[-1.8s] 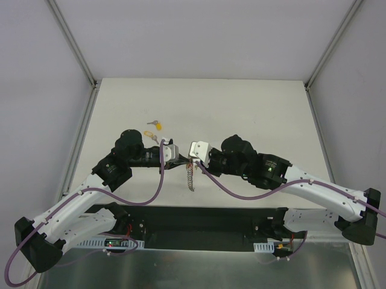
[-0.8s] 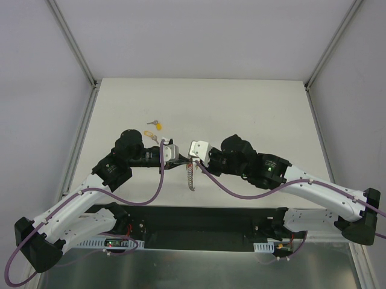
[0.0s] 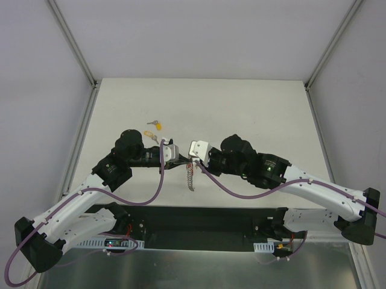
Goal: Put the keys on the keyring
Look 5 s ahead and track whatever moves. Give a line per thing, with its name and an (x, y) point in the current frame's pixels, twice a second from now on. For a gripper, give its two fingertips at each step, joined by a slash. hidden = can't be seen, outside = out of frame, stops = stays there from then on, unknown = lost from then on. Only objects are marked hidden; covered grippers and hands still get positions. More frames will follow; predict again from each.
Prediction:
robot's right gripper: (196, 162)/(196, 162) (196, 162)/(196, 162) (197, 161)/(197, 161) (197, 161)/(197, 161) (197, 162)/(197, 162) (197, 162)/(197, 162) (197, 162)/(197, 162) (196, 163)/(196, 163) (195, 164)/(195, 164) (196, 164)/(198, 157) (202, 162)/(203, 157)

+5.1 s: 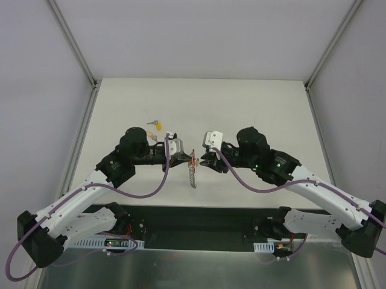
red-handled metal keyring holder: (192, 169) (192, 169) (192, 169) (192, 168) (192, 168) (192, 167) (192, 164) (194, 164) (184, 171) (182, 173) (182, 173)
key with yellow tag: (197, 163) (197, 163) (196, 162) (196, 162) (197, 162) (196, 161) (197, 161) (200, 162) (166, 170) (158, 172) (158, 172)
key with yellow tag: (190, 164) (190, 164) (189, 163) (190, 163) (190, 163) (189, 162) (189, 160) (192, 160) (170, 168) (165, 170) (166, 169)
robot's left gripper: (192, 158)/(192, 159) (192, 158)/(192, 158) (192, 157)/(192, 157) (192, 157)/(192, 157) (192, 156)/(192, 157) (192, 155)/(192, 155) (191, 151)/(191, 152) (192, 150)/(193, 151) (188, 148)/(191, 152) (160, 146)/(173, 152) (146, 161)/(164, 162)
robot's right gripper: (200, 163)/(201, 158) (198, 160)/(198, 160) (197, 160)/(197, 160) (197, 159)/(197, 159) (196, 160)/(196, 160) (196, 159)/(196, 159) (194, 158)/(194, 158) (196, 157)/(196, 157) (199, 159)/(199, 159) (195, 168)/(198, 161) (188, 171)/(194, 162)

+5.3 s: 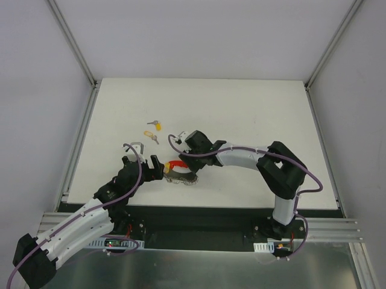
red-handled metal keyring holder: (182, 173) (194, 172) (204, 172) (204, 172) (204, 172) (203, 172) (204, 172) (207, 171) (210, 169) (212, 166) (214, 164)
key with yellow tag: (159, 172) (170, 170) (179, 168) (179, 168) hidden (177, 169) (185, 167) (189, 164) (192, 159) (195, 153) (198, 148)
key with yellow tag: (166, 169) (180, 166) (192, 164) (192, 164) (192, 164) (190, 165) (191, 165) (196, 163) (202, 161) (204, 157) (207, 156)
robot's left gripper: (145, 164)/(163, 164) (147, 164)/(166, 164) (150, 162)/(168, 163) (148, 161)/(165, 162) (149, 162)/(165, 163) (149, 162)/(166, 163) (150, 163)/(167, 165) (156, 164)/(173, 168) (163, 167)/(179, 171) (175, 163)/(185, 168) (186, 155)/(193, 162)
robot's right gripper: (191, 168)/(199, 160) (215, 171)/(224, 165) (192, 154)/(197, 149) (177, 168)/(180, 160) (177, 173)/(179, 165) (176, 168)/(176, 168) (181, 162)/(181, 162) (190, 159)/(190, 159) (194, 151)/(194, 151) (196, 148)/(196, 148) (198, 141)/(198, 141)

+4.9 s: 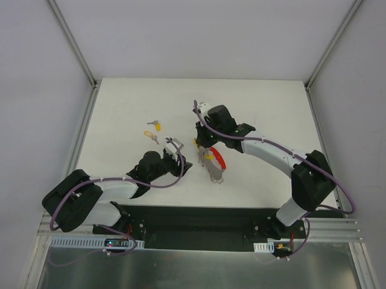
key with yellow tag: (206, 156) (210, 159) (211, 160) (211, 159) (213, 161) (209, 158) (209, 158) (209, 159) stops
robot's left gripper: (185, 156)/(193, 163) (190, 153)/(198, 161) (198, 150)/(204, 158) (200, 153)/(207, 162) (191, 162)/(199, 170) (184, 162)/(192, 170) (182, 161)/(192, 168) (183, 161)/(193, 167) (183, 161)/(193, 167) (183, 160)/(192, 167) (185, 153)/(194, 161)
robot's right gripper: (197, 141)/(197, 141) (201, 143)/(201, 143) (203, 142)/(203, 142) (204, 140)/(205, 140) (200, 145)/(200, 144) (193, 141)/(198, 138) (210, 154)/(213, 151) (205, 156)/(207, 153) (205, 157)/(205, 156) (206, 154)/(206, 154) (206, 152)/(206, 152)

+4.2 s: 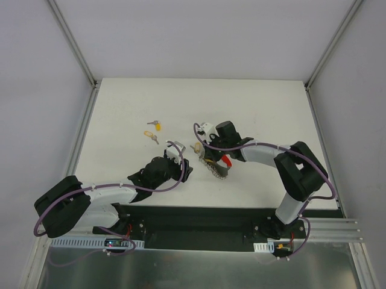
red-handled metal keyring holder: (217, 163) (217, 165) (217, 166) (217, 167) (218, 168) (216, 167) (209, 164) (208, 164) (207, 164) (204, 166) (202, 166)
key with yellow tag: (196, 148) (198, 151) (200, 155) (203, 159) (204, 162) (200, 165) (197, 163) stops
key with yellow tag: (208, 160) (207, 161) (206, 162) (206, 164) (207, 166) (208, 166) (205, 165) (202, 166) (201, 166) (200, 165) (198, 163)
robot's left gripper: (183, 161)/(193, 167) (183, 157)/(193, 164) (186, 150)/(194, 159) (199, 155)/(203, 166) (203, 157)/(204, 162) (205, 160)/(205, 161) (201, 157)/(201, 158) (201, 159)/(201, 160) (200, 157)/(200, 158) (200, 155)/(200, 156) (198, 154)/(198, 155)
robot's right gripper: (205, 156)/(205, 156) (205, 151)/(205, 151) (206, 153)/(206, 153) (205, 157)/(205, 157) (206, 160)/(206, 160) (206, 160)/(206, 160) (207, 157)/(207, 157) (209, 158)/(210, 158) (208, 163)/(213, 157) (201, 158)/(204, 155) (201, 157)/(201, 157)

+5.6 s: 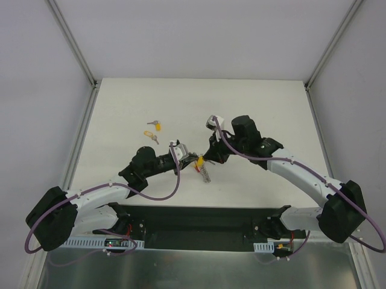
red-handled metal keyring holder: (202, 169) (205, 168) (205, 165) (202, 167) (206, 167) (206, 164) (203, 161) (201, 160) (202, 161) (202, 164) (203, 167)
key with yellow tag: (204, 161) (207, 160) (205, 158) (206, 160) (206, 162) (208, 161) (209, 162) (209, 161) (209, 163) (209, 169) (209, 175)
key with yellow tag: (198, 164) (201, 162) (201, 162) (201, 167) (202, 167) (203, 163) (204, 162) (204, 162) (204, 165) (205, 172) (205, 178)
robot's left gripper: (197, 155)/(197, 156) (193, 153)/(198, 165) (189, 149)/(196, 164) (194, 152)/(198, 163) (197, 154)/(201, 163) (197, 157)/(200, 163) (195, 160)/(196, 160) (193, 160)/(193, 161) (194, 152)/(196, 155) (191, 154)/(195, 165) (205, 160)/(206, 173)
robot's right gripper: (205, 156)/(205, 156) (209, 160)/(209, 160) (208, 151)/(208, 151) (207, 156)/(207, 156) (204, 159)/(204, 159) (209, 157)/(209, 157) (214, 158)/(214, 158) (212, 159)/(212, 159) (211, 163)/(211, 163) (213, 169)/(213, 169) (212, 171)/(212, 171)

